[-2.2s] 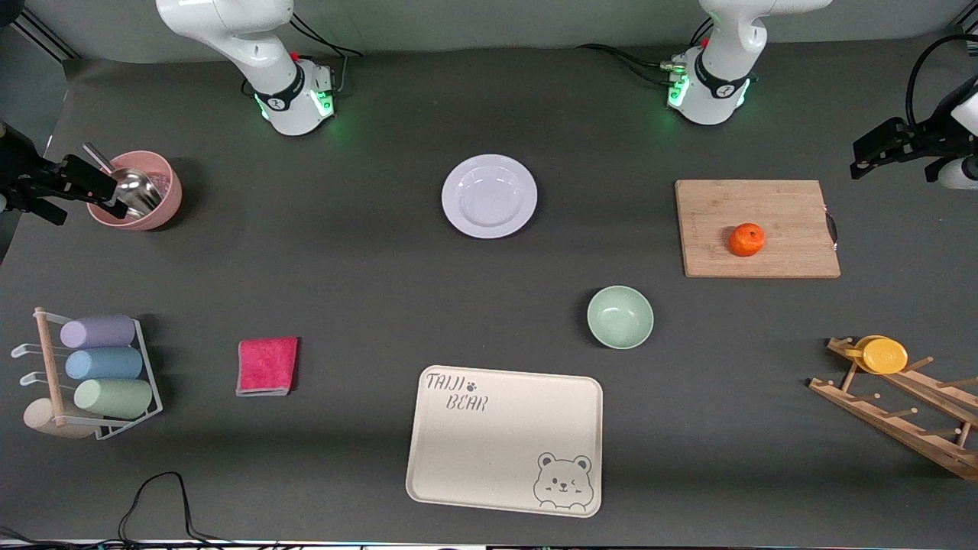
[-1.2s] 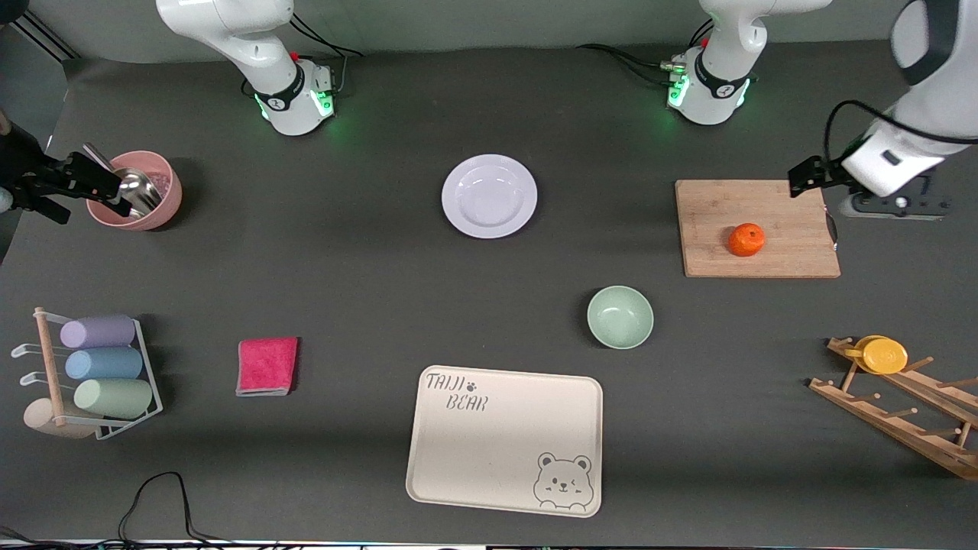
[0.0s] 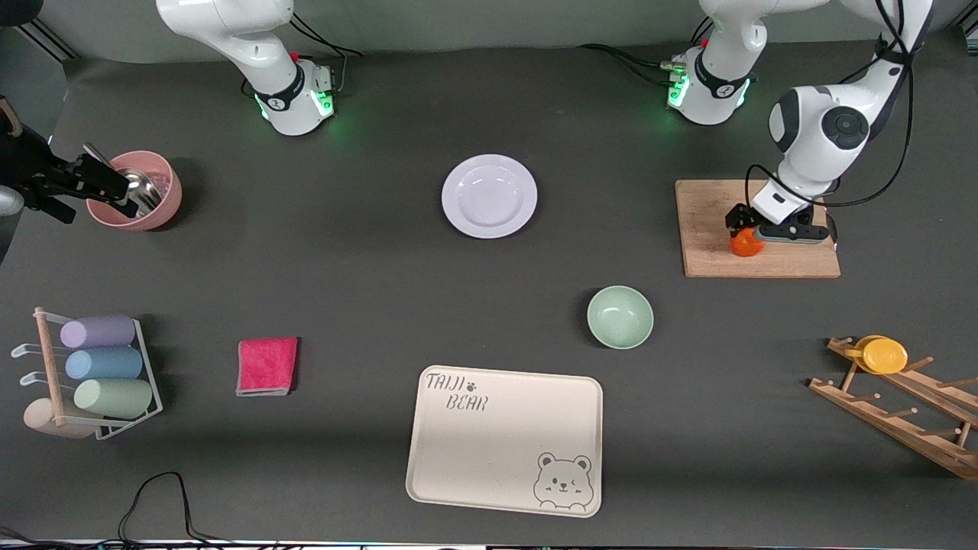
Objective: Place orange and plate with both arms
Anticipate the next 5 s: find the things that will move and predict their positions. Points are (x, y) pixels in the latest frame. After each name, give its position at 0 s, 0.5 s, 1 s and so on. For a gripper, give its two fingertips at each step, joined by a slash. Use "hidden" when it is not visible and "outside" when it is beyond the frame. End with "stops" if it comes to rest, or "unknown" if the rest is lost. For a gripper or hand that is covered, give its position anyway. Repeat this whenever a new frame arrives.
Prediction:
orange: (746, 240) (750, 243) (760, 243) (752, 231) (664, 205) (566, 189) (488, 182) (488, 192) hidden hidden (491, 197)
robot's left gripper: (734, 234)/(774, 236) (732, 238)/(770, 240) (741, 243)/(771, 245) (749, 226)/(784, 226) (645, 202)/(680, 196) (512, 205)/(544, 195) (469, 184)/(497, 177) (473, 195)/(499, 188) (468, 203)/(507, 192) (582, 249)/(630, 236) (775, 243)/(835, 240)
robot's right gripper: (76, 218)/(133, 213) (77, 219)/(135, 214) (93, 231)/(148, 226) (113, 235)/(164, 230) (160, 254)/(203, 249) (214, 253)/(240, 252) (228, 233)/(233, 230) (264, 220)/(261, 213) (292, 212)/(285, 199) (317, 205)/(309, 188) (359, 214)/(353, 198)

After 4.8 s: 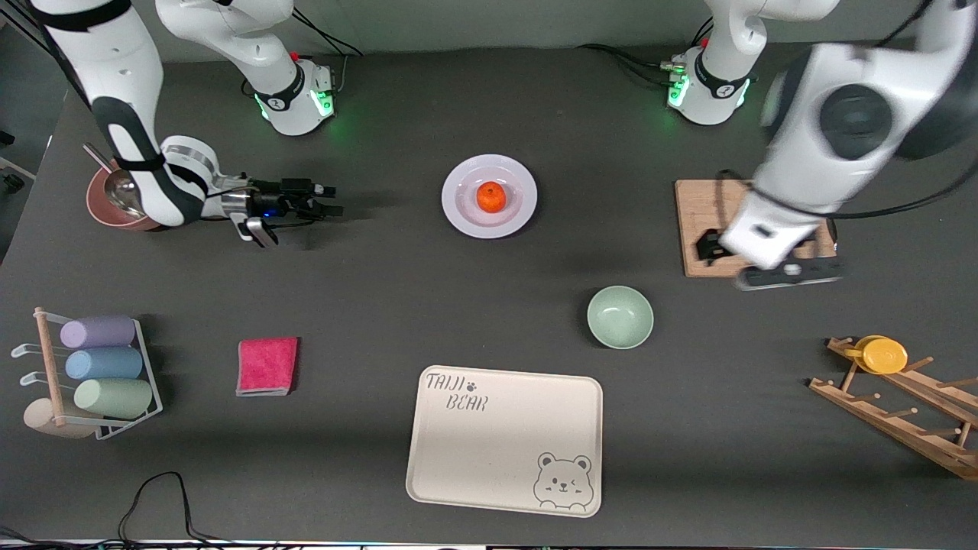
orange: (491, 197) (491, 197) (491, 197) (491, 197) (491, 197) (493, 194) (501, 197) (504, 229) (503, 290) (502, 352) (506, 398)
pale lavender plate: (489, 196) (489, 196) (489, 196) (489, 196) (489, 195) (492, 194) (495, 195) (496, 223) (495, 280) (494, 337) (500, 381)
robot's left gripper: (708, 261)/(764, 253) (836, 225)/(900, 223) (850, 216)/(916, 218) (849, 218)/(914, 221) (848, 218)/(913, 221) (846, 218)/(910, 221) stops
robot's right gripper: (343, 210)/(336, 193) (385, 219)/(382, 204) (411, 224)/(409, 209) (435, 221)/(435, 206) (451, 217)/(451, 202) (455, 214)/(456, 208) (456, 213)/(457, 212) (462, 230)/(462, 229) (461, 287)/(461, 287) (445, 353)/(445, 353) (455, 408)/(455, 408)

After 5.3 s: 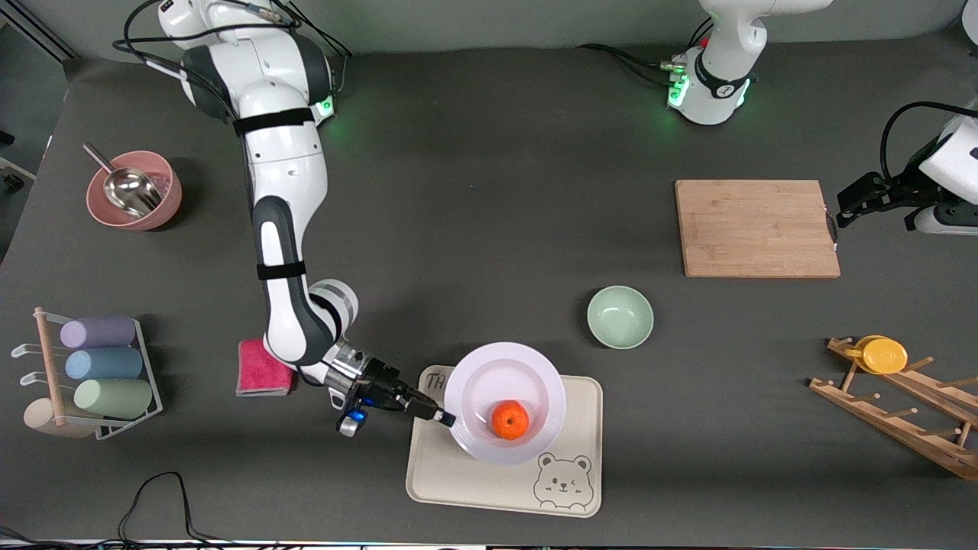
robot's left gripper: (843, 222)/(906, 225) (842, 222)/(906, 225) (842, 223)/(905, 225) (842, 223)/(905, 225) (846, 217)/(907, 214) (871, 214)/(931, 208) (871, 215)/(930, 209) (872, 215)/(932, 209) (871, 216)/(930, 209) (870, 216)/(930, 209) (875, 222)/(936, 215)
robot's right gripper: (454, 422)/(454, 423) (458, 431)/(458, 431) (447, 435)/(447, 436) (447, 435)/(448, 437) (432, 432)/(440, 438) (385, 434)/(409, 438) (318, 417)/(355, 414) (231, 363)/(277, 356) (165, 301)/(215, 291) (153, 288)/(206, 284) (120, 261)/(173, 258)

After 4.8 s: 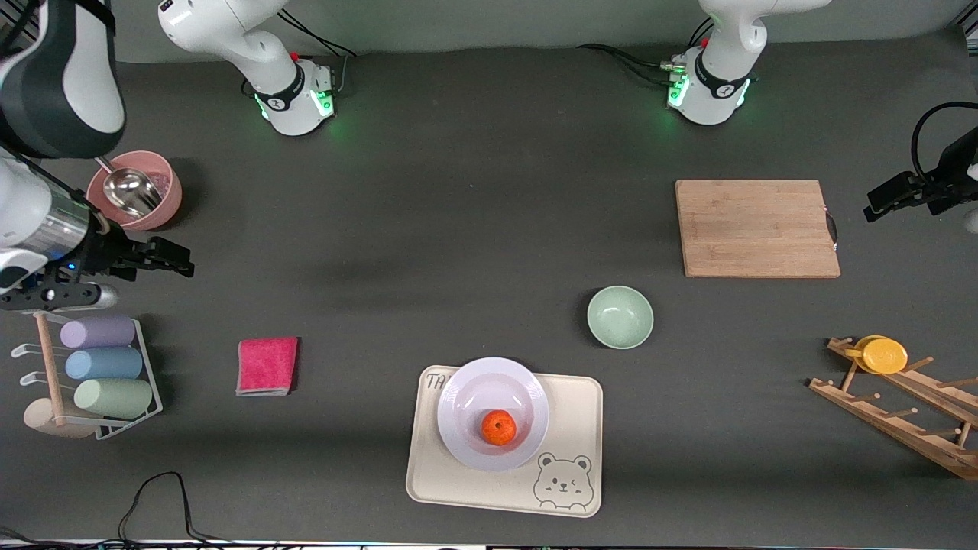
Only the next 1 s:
robot's right gripper: (135, 274)/(188, 270) (120, 247)/(170, 243) (129, 211)/(179, 206)

